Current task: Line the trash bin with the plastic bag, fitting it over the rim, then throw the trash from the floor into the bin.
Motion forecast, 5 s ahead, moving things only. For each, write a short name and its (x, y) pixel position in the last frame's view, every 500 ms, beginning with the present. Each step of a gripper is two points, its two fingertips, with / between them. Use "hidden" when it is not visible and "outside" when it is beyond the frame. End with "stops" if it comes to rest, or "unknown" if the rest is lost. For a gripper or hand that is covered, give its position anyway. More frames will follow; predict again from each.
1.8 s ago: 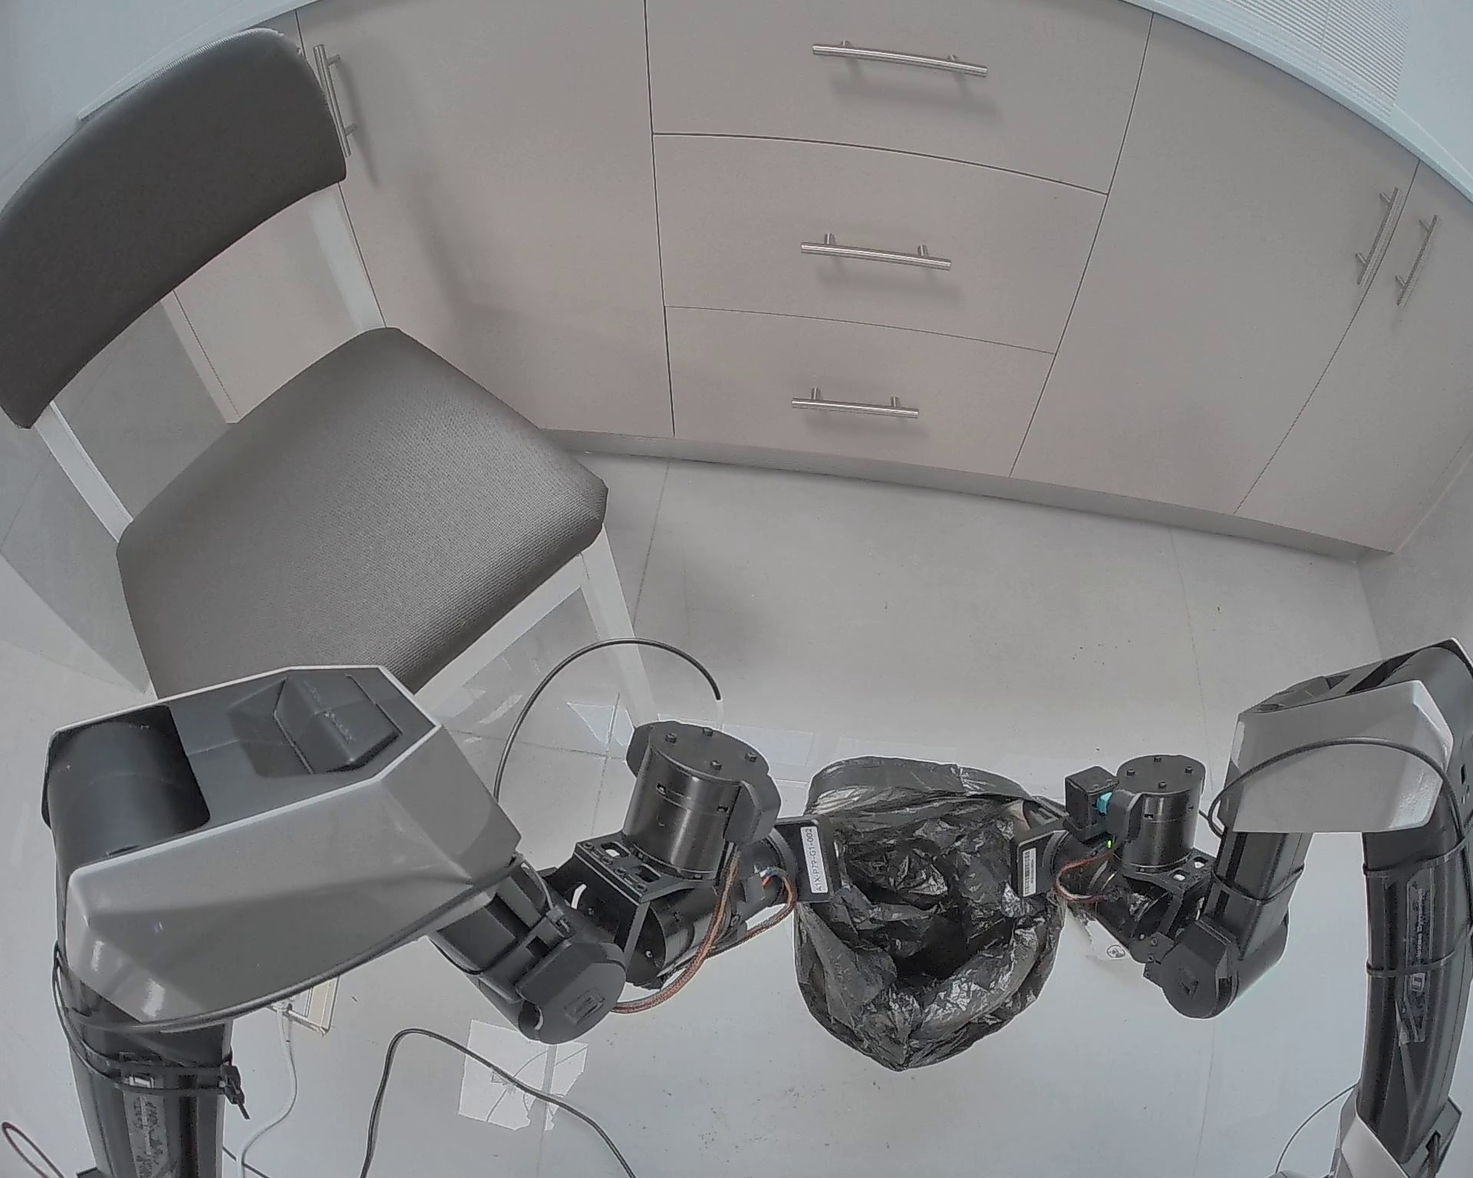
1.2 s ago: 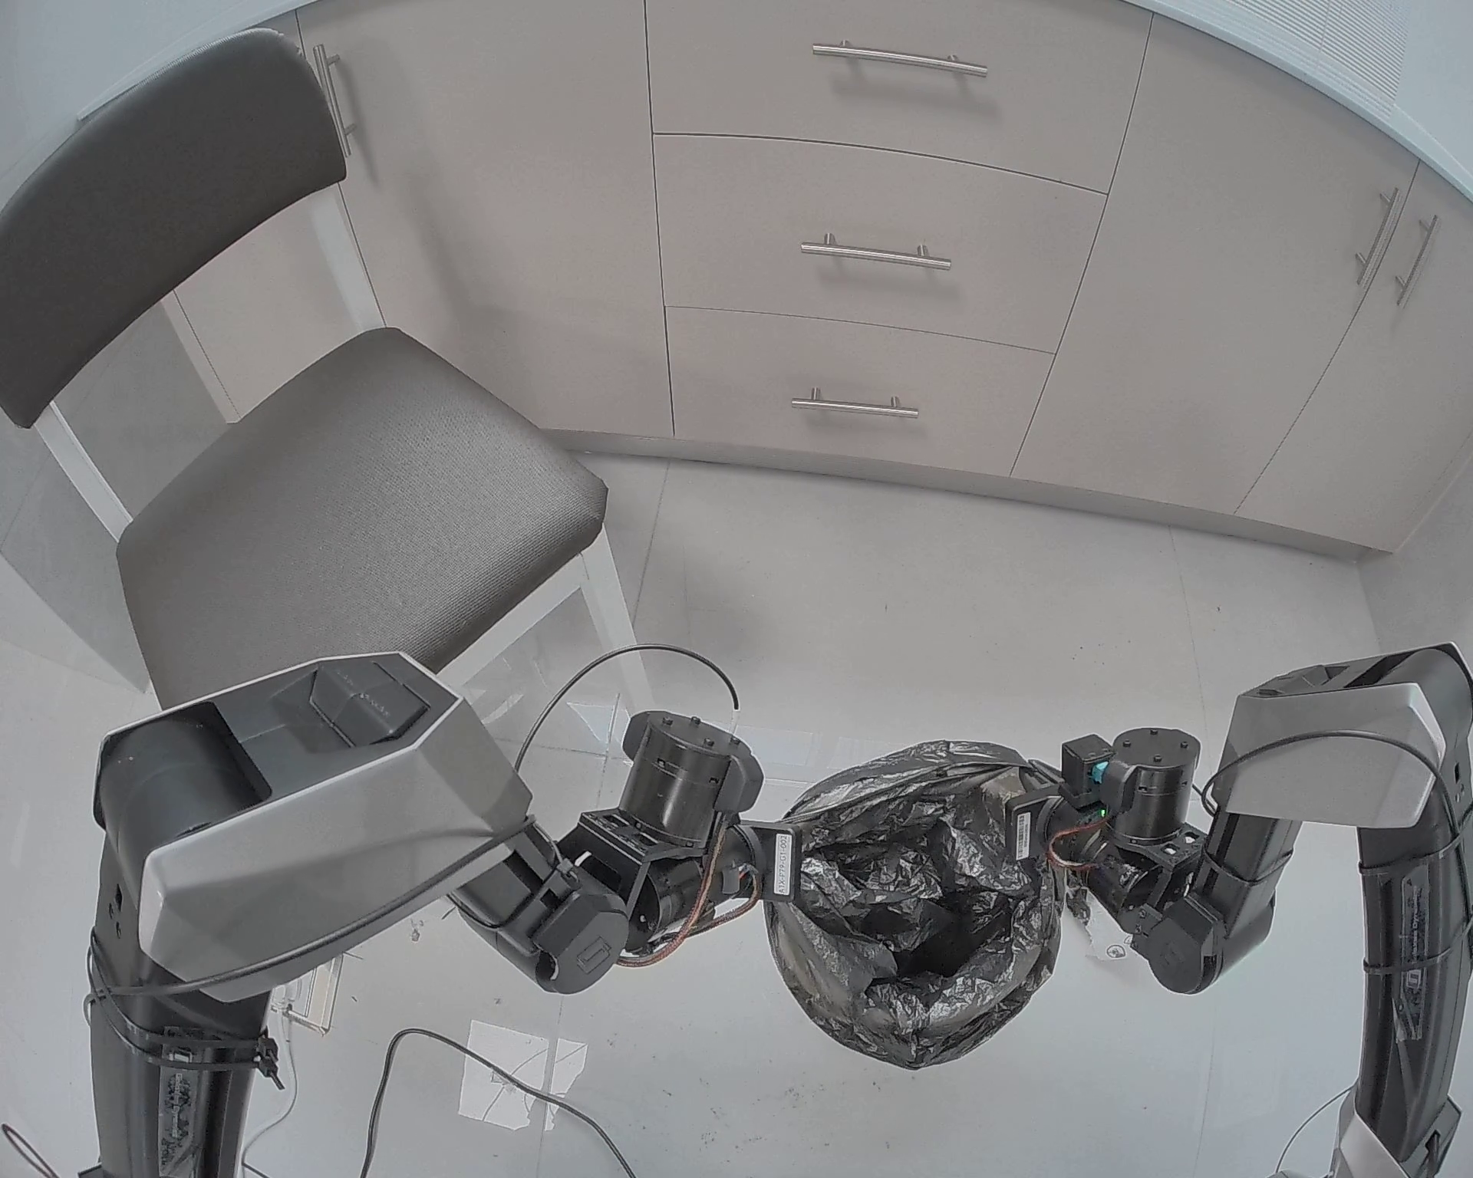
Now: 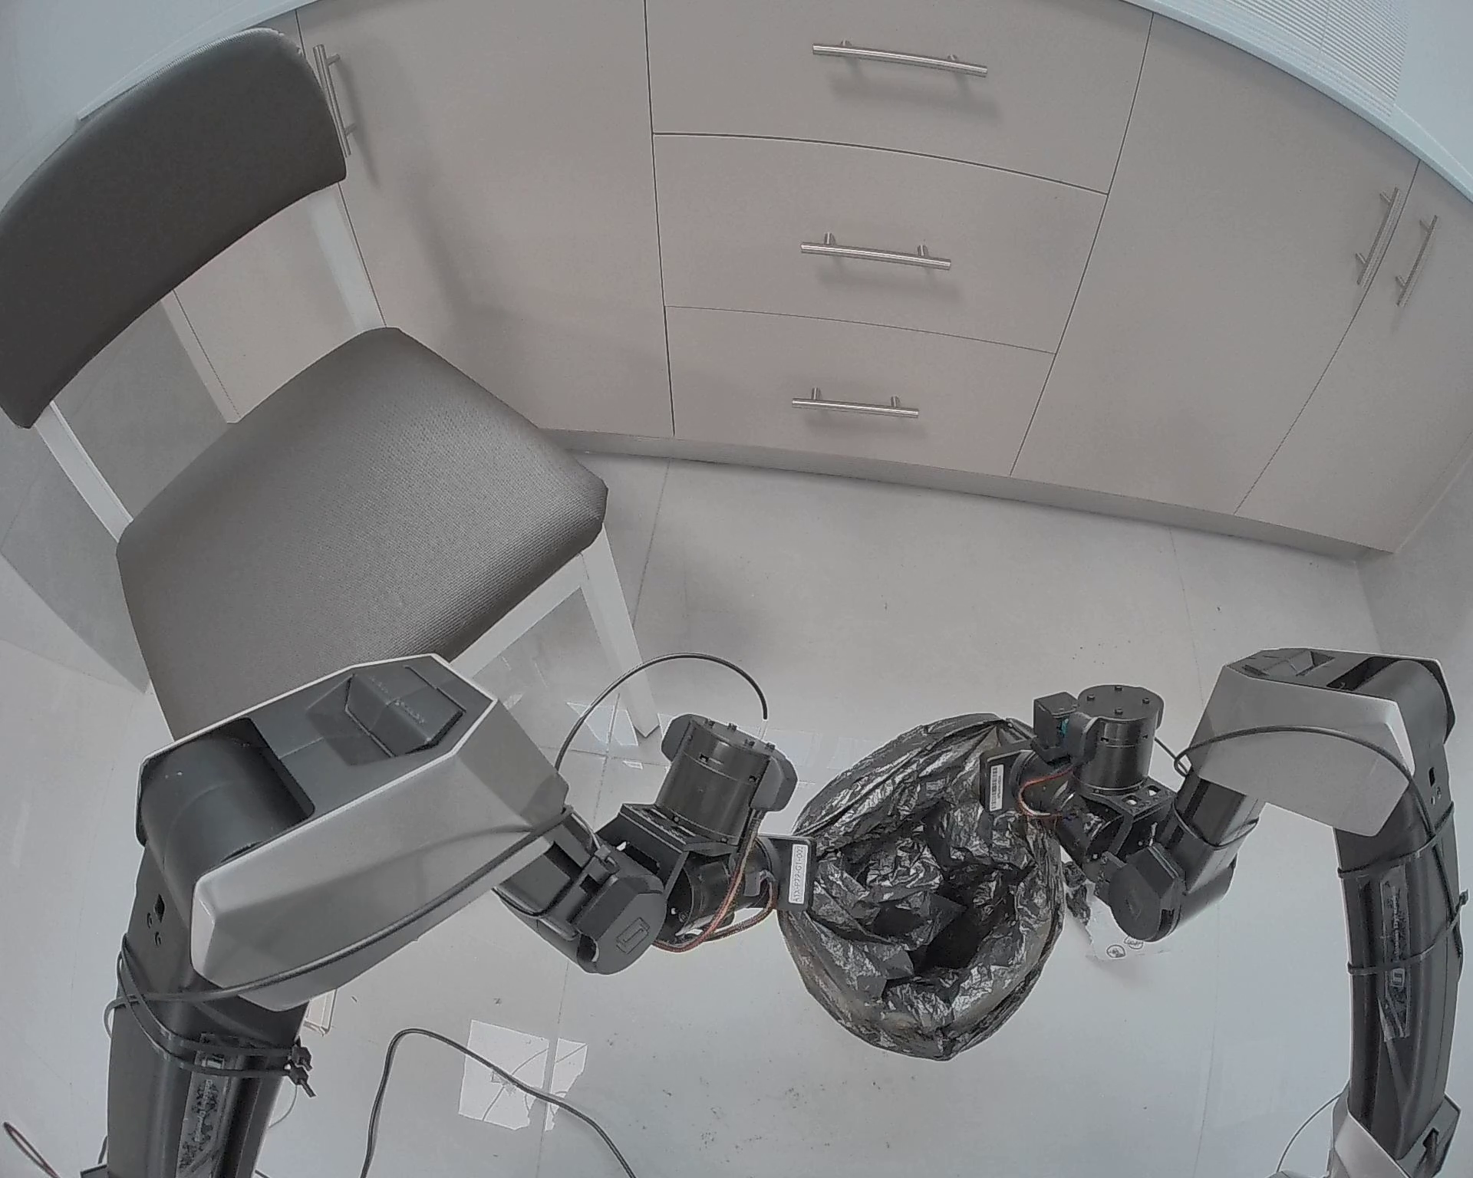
black plastic bin bag: (923, 890) (924, 892) (926, 893) (928, 893) (931, 897) (925, 907) (924, 911) (921, 921) stops
robot's left gripper: (775, 858)/(782, 859) (725, 853)/(837, 863) (724, 859)/(835, 869) (720, 873)/(831, 878) (724, 887)/(834, 886) (725, 893)/(834, 894) (726, 890)/(835, 891) (726, 888)/(834, 889) (740, 907)/(856, 914) (736, 920)/(849, 940) (729, 921)/(842, 933)
robot's right gripper: (1003, 725)/(1008, 724) (967, 719)/(1018, 707) (935, 729)/(1031, 706) (957, 732)/(1050, 712) (978, 744)/(1069, 726) (998, 757)/(1086, 741) (1010, 741)/(1099, 727) (990, 778)/(1085, 749) (964, 859)/(1053, 853) (964, 877)/(1052, 871) (1012, 848)/(1097, 847)

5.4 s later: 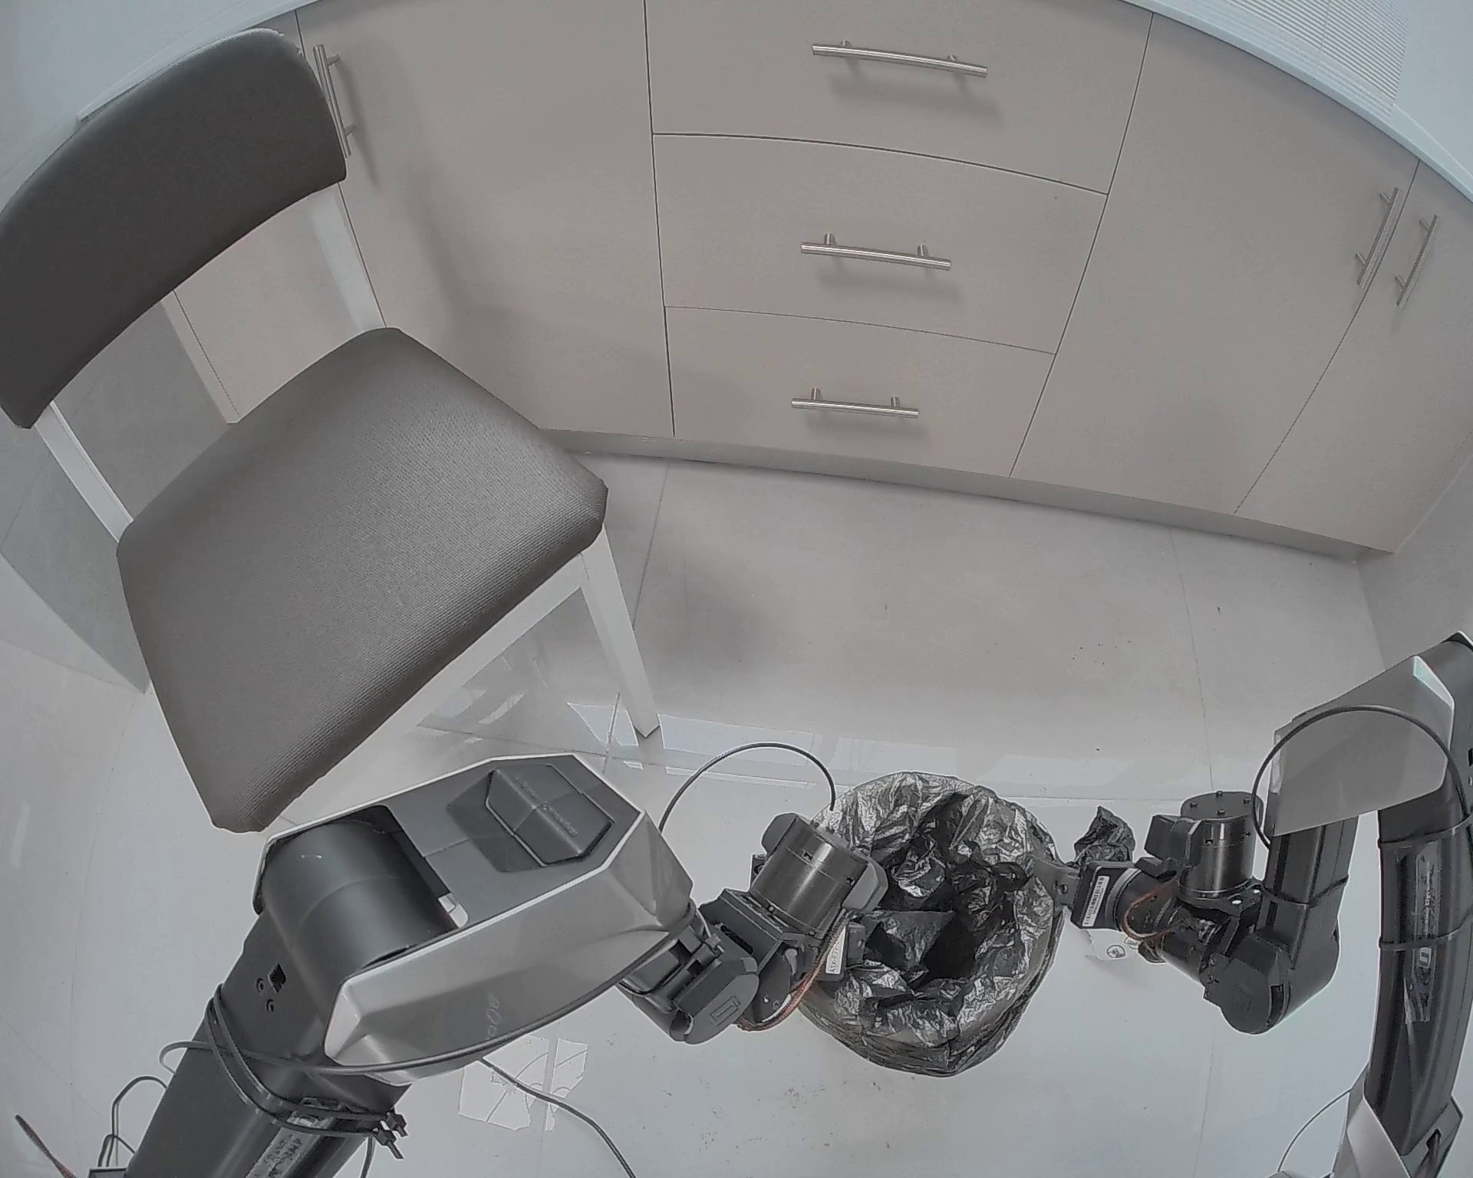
robot's left gripper: (730, 921)/(844, 932) (730, 922)/(843, 932) (730, 922)/(843, 932) (728, 926)/(841, 936) (727, 926)/(841, 935) (722, 918)/(838, 918) (696, 897)/(811, 897) (704, 931)/(818, 945) (743, 919)/(861, 929) (737, 956)/(852, 982) (747, 989)/(859, 1028)
robot's right gripper: (1043, 866)/(1128, 869) (1059, 868)/(1141, 875) (1059, 864)/(1142, 873) (1085, 841)/(1163, 860) (1082, 859)/(1161, 876) (1061, 789)/(1146, 798) stops

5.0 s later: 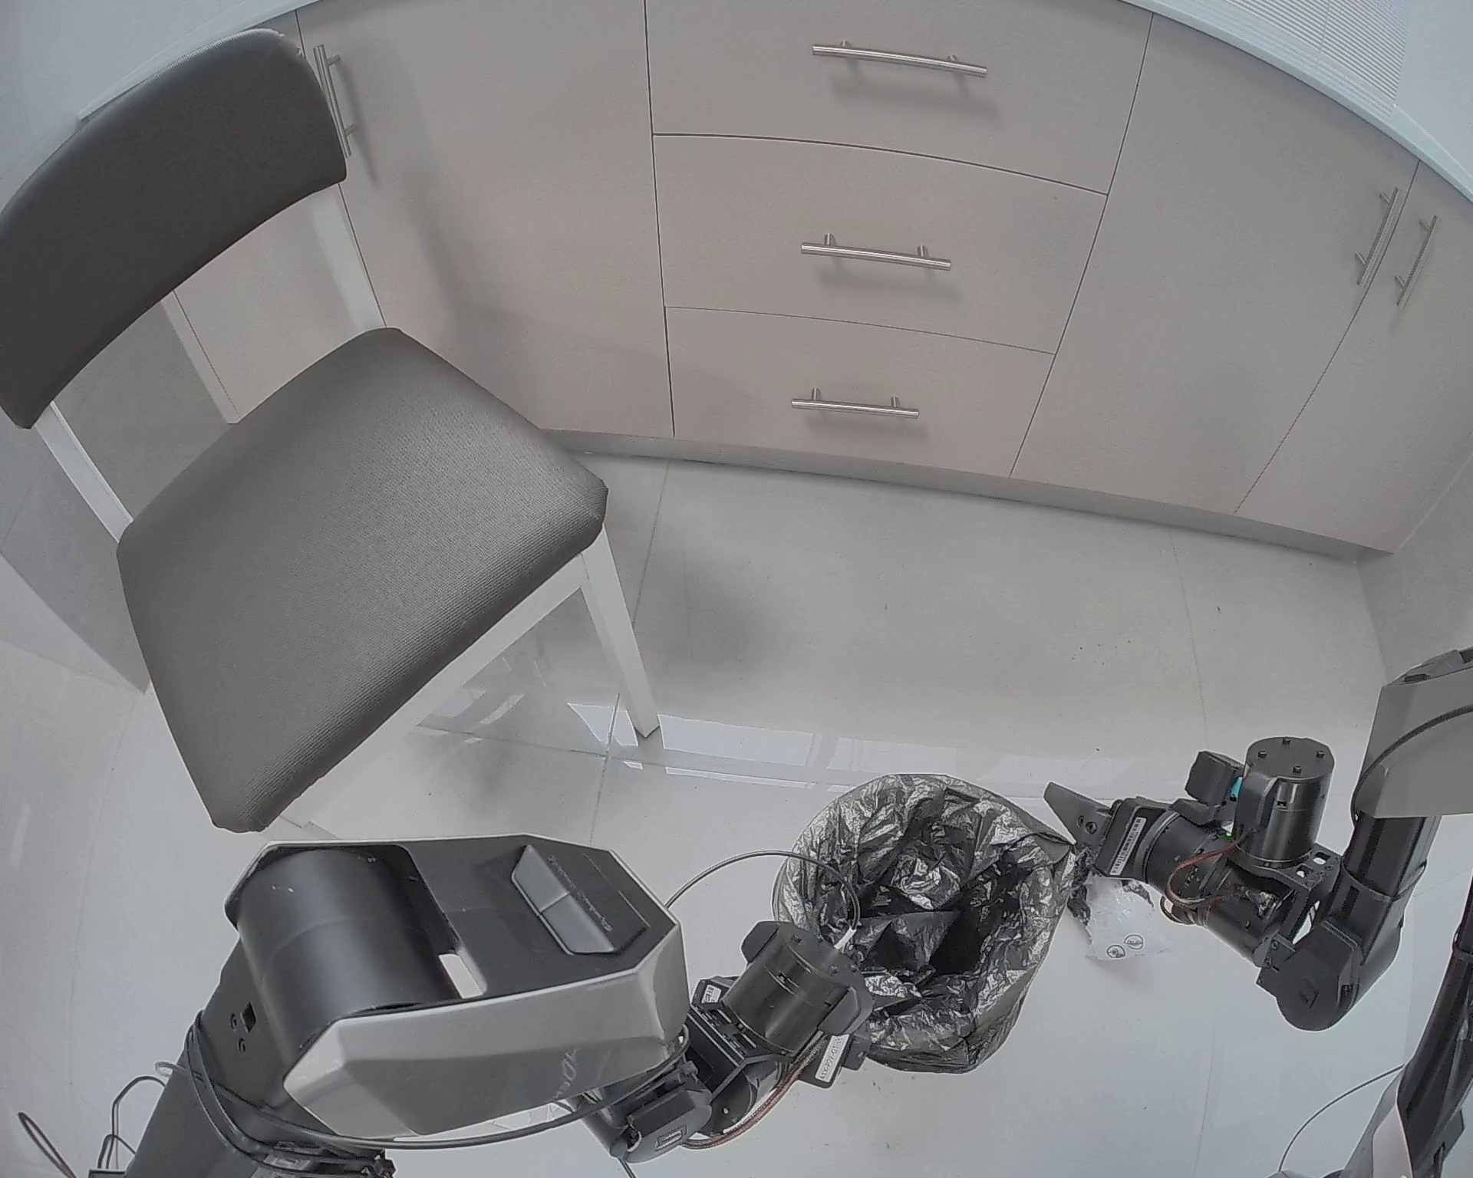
robot's left gripper: (747, 989)/(859, 1028) (771, 1014)/(879, 1058) (777, 980)/(890, 1011) stops
robot's right gripper: (1053, 791)/(1137, 803) (1051, 792)/(1135, 804) (1040, 831)/(1130, 836) (1012, 842)/(1101, 847) (996, 847)/(1085, 851) (993, 866)/(1082, 866) (1029, 859)/(1124, 846) (1166, 745)/(1255, 746) (1159, 608)/(1243, 620) (1123, 622)/(1201, 627) (1068, 907)/(1140, 892)

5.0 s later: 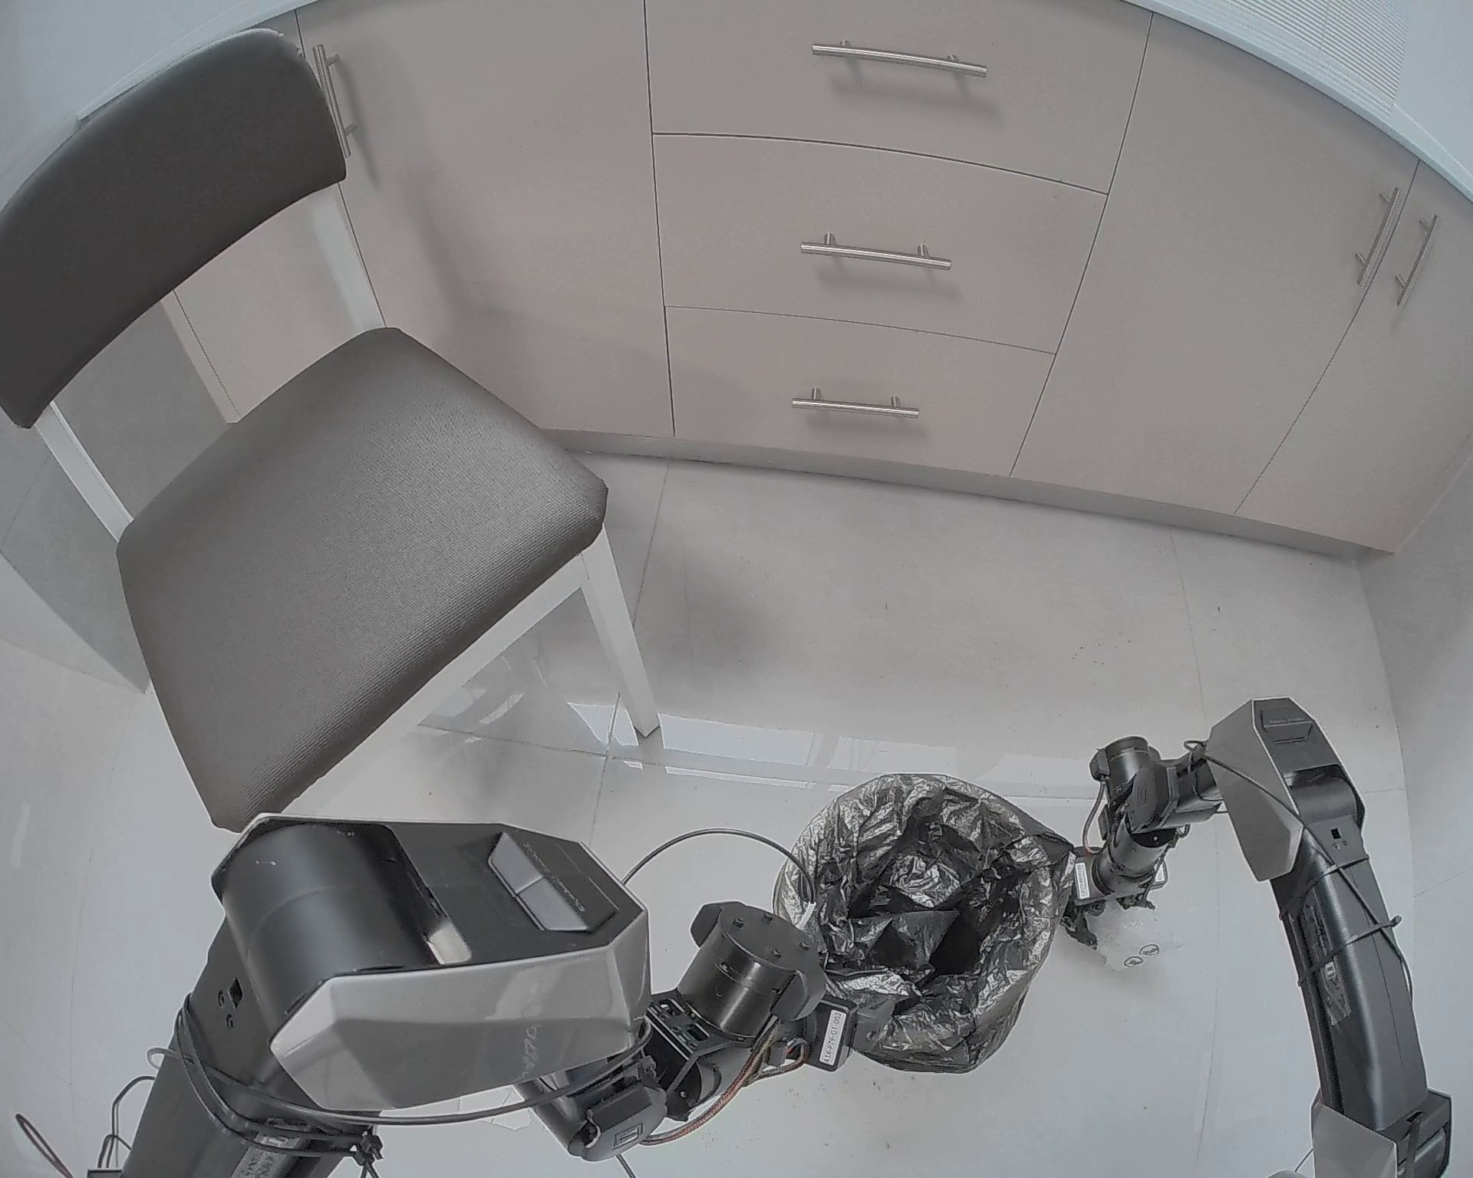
white plastic wrapper: (1123, 925) (1129, 931) (1131, 952) (1154, 956) (1195, 901) (1230, 833) (1239, 771) (1218, 732) (1156, 725) (1072, 743) (1029, 791)
crumpled black plastic scrap: (1098, 886) (1098, 901) (1099, 928) (1114, 938) (1150, 885) (1177, 824) (1175, 761) (1146, 725) (1078, 725) (987, 743) (951, 787)
robot's left gripper: (775, 973)/(886, 1005) (775, 973)/(885, 1005) (775, 973)/(885, 1006) (775, 973)/(885, 1006) (774, 947)/(891, 979) (722, 899)/(853, 932) (466, 778)/(605, 787) (74, 750)/(170, 719) outside outside/(7, 941) outside/(83, 982)
robot's right gripper: (1068, 907)/(1140, 892) (1057, 911)/(1127, 897) (1091, 910)/(1098, 908) (1110, 978)/(1117, 975) (1144, 905)/(1152, 903) (1172, 809)/(1180, 807) (1170, 740)/(1179, 737) (1134, 691)/(1144, 687) (1032, 673)/(1042, 668) (972, 704)/(983, 699) (944, 750)/(954, 745)

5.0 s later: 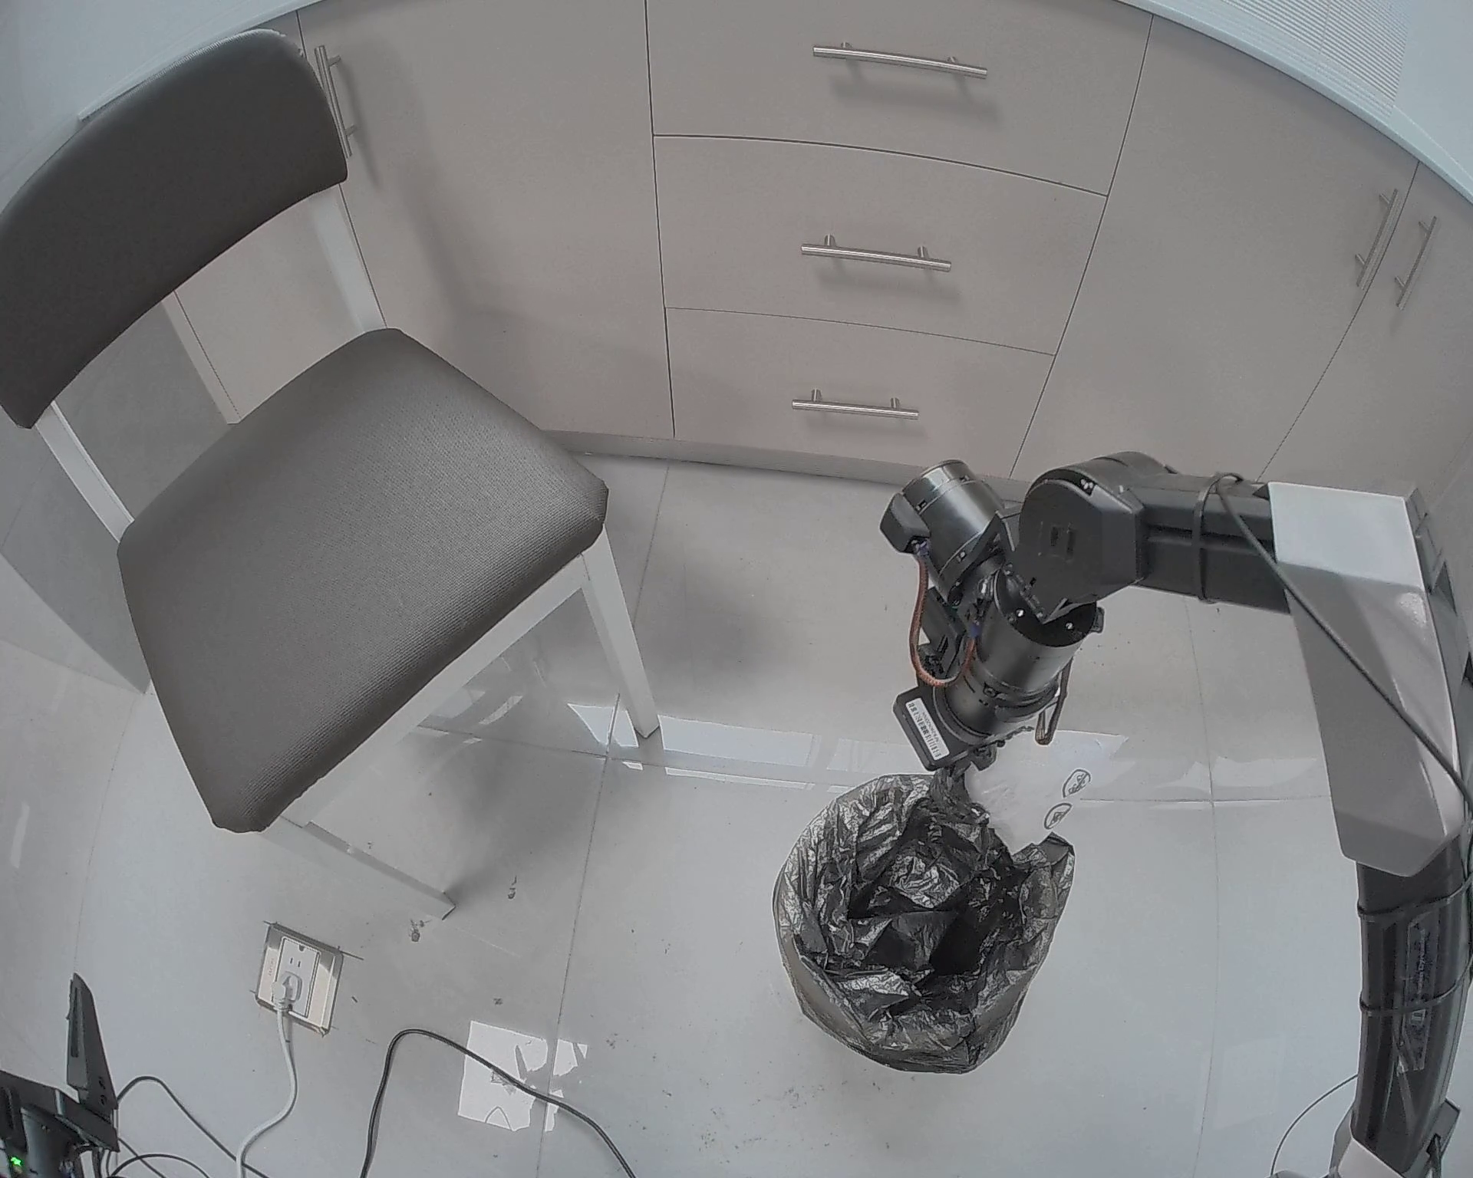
white plastic wrapper: (1029, 791) (974, 851) (968, 872) (962, 893) (969, 902) (951, 913) (948, 913) (946, 917) (941, 926) (933, 935) (931, 943)
crumpled black plastic scrap: (951, 787) (895, 851) (887, 878) (879, 904) (884, 909) (879, 911) (879, 911) (877, 913) (872, 916) (863, 918) (858, 919)
robot's left gripper: outside/(83, 982) (43, 984)/(142, 1020) (32, 984)/(125, 1009) (26, 986)/(121, 1009) (48, 986)/(148, 1026) (68, 992)/(172, 1043) stops
robot's right gripper: (944, 750)/(954, 745) (891, 817)/(900, 812) (885, 848)/(894, 842) (877, 875)/(886, 869) (852, 896)/(912, 855) (828, 887)/(920, 827) (877, 868)/(918, 840) (897, 876)/(901, 874) (887, 892)/(891, 889) (887, 903)/(891, 901) (885, 912)/(888, 910)

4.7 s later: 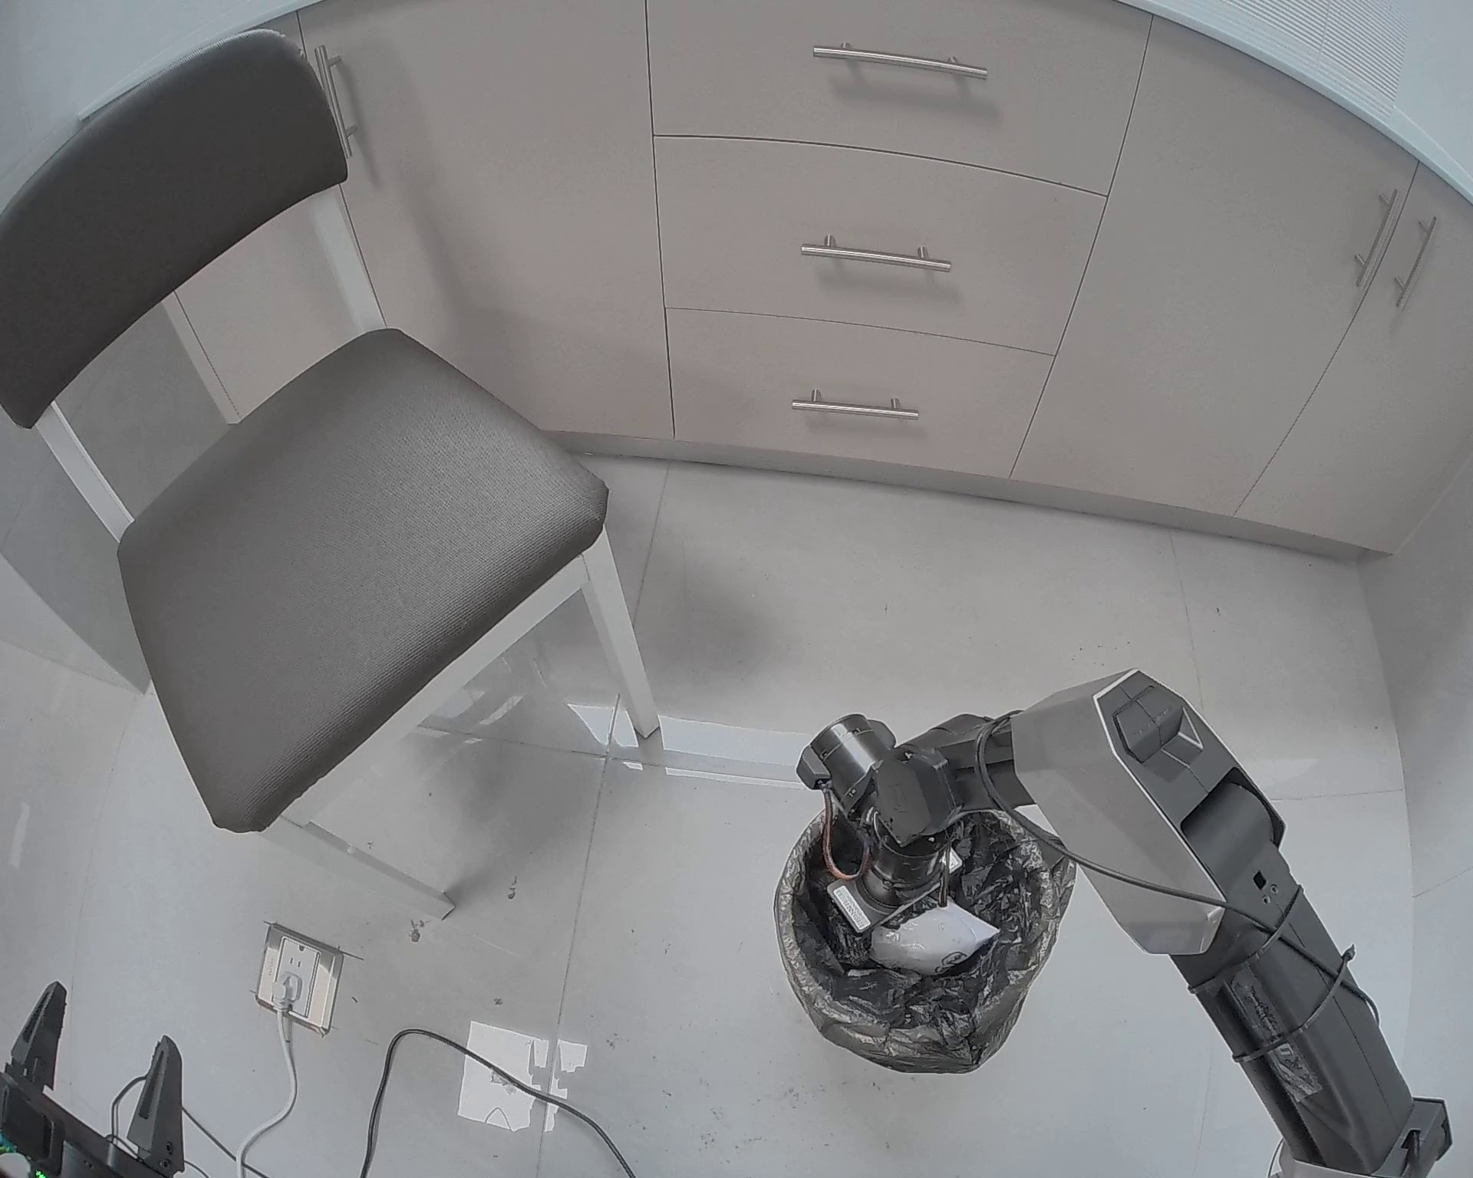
robot's right gripper: (883, 907)/(887, 905) (885, 917)/(889, 914) (891, 922)/(894, 920) (899, 905)/(902, 903) (964, 877)/(968, 874) (1140, 795)/(1144, 792) (1318, 729)/(1322, 727) (1467, 648)/(1470, 646) outside outside outside

